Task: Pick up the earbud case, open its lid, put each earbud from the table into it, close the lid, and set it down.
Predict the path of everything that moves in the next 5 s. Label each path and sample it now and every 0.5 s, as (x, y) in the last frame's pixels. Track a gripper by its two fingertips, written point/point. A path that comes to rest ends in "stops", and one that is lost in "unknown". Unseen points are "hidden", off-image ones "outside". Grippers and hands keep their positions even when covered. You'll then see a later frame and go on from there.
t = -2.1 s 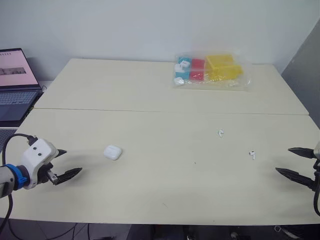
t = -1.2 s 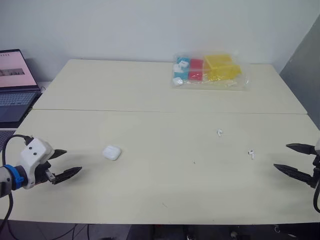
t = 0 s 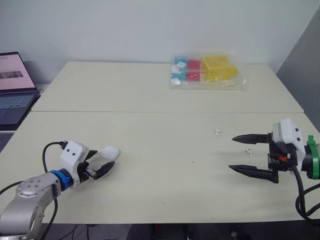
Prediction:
white earbud case: (110, 153) (110, 154) (109, 154) (122, 153) (155, 149) (188, 145) (193, 143) (193, 143) (193, 143) (200, 142) (214, 142)
left gripper: (98, 151)/(115, 161) (107, 148)/(123, 157) (105, 148)/(120, 157) (118, 146)/(130, 157) (153, 140)/(161, 156) (189, 134)/(192, 155) (193, 132)/(194, 155) (194, 133)/(195, 155) (193, 130)/(197, 156) (189, 130)/(195, 158) (183, 136)/(190, 159)
right gripper: (231, 140)/(229, 166) (218, 139)/(216, 166) (218, 137)/(216, 165) (216, 138)/(213, 163) (213, 141)/(207, 160) (210, 144)/(201, 157) (193, 145)/(186, 155) (192, 145)/(186, 151) (193, 145)/(188, 150) (201, 143)/(197, 149) (216, 138)/(213, 149)

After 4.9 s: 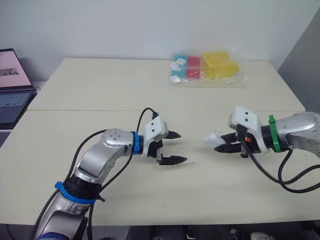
white earbud case: (214, 141) (210, 144) (206, 145) (203, 145) (203, 146) (202, 148) (196, 139) (195, 138) (195, 140) (198, 143) (195, 141)
left gripper: (181, 136)/(187, 159) (193, 134)/(201, 157) (197, 133)/(205, 157) (198, 136)/(205, 157) (198, 141)/(203, 151) (196, 143)/(202, 153) (192, 138)/(198, 145) (191, 137)/(197, 145) (192, 138)/(197, 146) (193, 143)/(198, 151) (190, 143)/(196, 150)
right gripper: (218, 137)/(214, 149) (210, 139)/(210, 149) (206, 140)/(206, 151) (205, 140)/(204, 151) (205, 140)/(205, 152) (214, 133)/(217, 156) (214, 118)/(215, 147) (208, 116)/(208, 145) (202, 116)/(202, 144) (199, 114)/(198, 142) (219, 117)/(214, 142)

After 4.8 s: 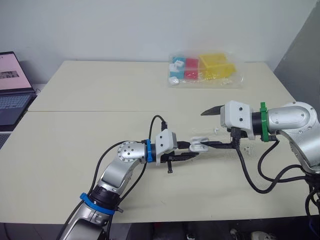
white earbud case: (199, 145) (189, 137) (187, 136) (187, 136) (187, 137) (186, 139) (184, 143) (183, 145) (182, 145) (185, 147) (188, 149)
white earbud: (248, 151) (250, 151) hidden hidden hidden (241, 149) (246, 160) (251, 167) stops
left gripper: (194, 145)/(199, 154) (184, 139)/(190, 145) (183, 138)/(189, 145) (182, 139)/(189, 145) (182, 139)/(189, 145) (181, 141)/(187, 147) (180, 145)/(185, 151) (179, 147)/(184, 153) (178, 148)/(184, 154) (180, 149)/(186, 156) (183, 151)/(189, 157)
right gripper: (201, 115)/(200, 143) (246, 119)/(235, 141) (255, 134)/(238, 145) (257, 143)/(239, 149) (251, 146)/(242, 149) (243, 146)/(239, 150) (242, 157)/(242, 163) (244, 163)/(246, 172) (247, 159)/(250, 170) (251, 157)/(253, 169) (251, 161)/(253, 173)

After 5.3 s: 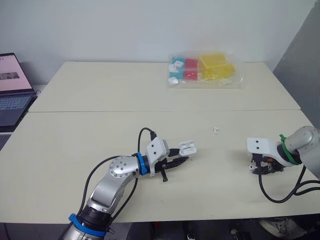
white earbud case: (187, 149) (187, 149) (189, 147) (191, 141) (191, 134) (191, 128) (191, 126) (191, 127) (191, 127) (190, 127) (188, 128)
white earbud: (253, 167) (252, 167) (246, 157) (233, 142) (218, 133) (204, 125) (198, 122) (197, 123) (196, 125) (195, 127) (192, 127)
left gripper: (183, 151)/(189, 157) (183, 151)/(189, 157) (184, 148)/(190, 155) (186, 143)/(192, 149) (187, 137)/(193, 143) (188, 132)/(194, 136) (188, 130)/(194, 135) (187, 131)/(194, 136) (187, 131)/(194, 136) (187, 131)/(193, 136) (184, 131)/(191, 136)
right gripper: (250, 161)/(251, 173) (249, 161)/(249, 170) (243, 154)/(243, 160) (229, 139)/(229, 145) (216, 130)/(215, 136) (204, 121)/(200, 127) (198, 118)/(194, 124) (197, 118)/(193, 124) (197, 119)/(192, 126) (202, 119)/(194, 132) (222, 118)/(211, 134)

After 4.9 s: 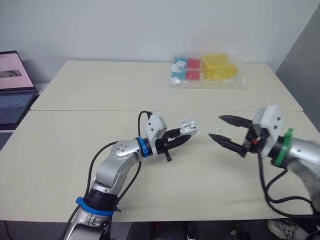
white earbud case: (189, 127) (184, 129) (185, 129) (185, 129) (185, 129) (185, 129) (184, 132) (182, 135) stops
white earbud: (193, 127) (189, 128) (189, 129) (189, 129) (190, 129) (190, 129) (188, 132) (186, 135) stops
white earbud: (218, 131) (216, 130) (218, 130) hidden hidden hidden (228, 156) (238, 162) (245, 166) stops
left gripper: (185, 130)/(191, 136) (181, 132)/(187, 137) (181, 133)/(187, 137) (181, 133)/(187, 137) (181, 133)/(187, 137) (181, 132)/(187, 137) (180, 135)/(186, 140) (178, 138)/(184, 144) stops
right gripper: (218, 117)/(208, 134) (237, 124)/(225, 135) (235, 125)/(222, 133) (230, 125)/(217, 132) (225, 126)/(212, 130) (221, 128)/(213, 131) (222, 144)/(220, 148) (232, 160)/(234, 166) (237, 161)/(241, 172) (236, 156)/(243, 174) (239, 156)/(243, 172)

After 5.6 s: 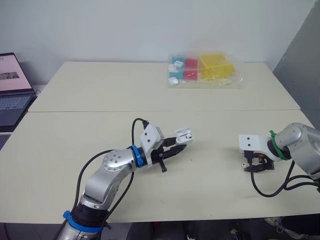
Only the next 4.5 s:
white earbud case: (184, 136) (184, 136) (185, 132) (187, 129) (188, 126) stops
white earbud: (189, 136) (189, 136) (190, 132) hidden hidden hidden hidden (193, 123) stops
white earbud: (246, 166) (244, 164) (234, 145) (217, 134) (198, 125) (184, 119) (185, 122) (185, 124) (186, 126) (186, 127)
left gripper: (181, 140)/(187, 145) (181, 140)/(187, 145) (182, 135)/(188, 141) (183, 132)/(189, 137) (184, 129)/(191, 134) stops
right gripper: (242, 156)/(244, 170) (241, 160)/(242, 167) (229, 141)/(230, 149) (213, 130)/(212, 137) (197, 122)/(193, 128) (184, 115)/(179, 121) (185, 118)/(181, 123) (189, 117)/(179, 128) (201, 103)/(188, 119) (212, 89)/(199, 106)

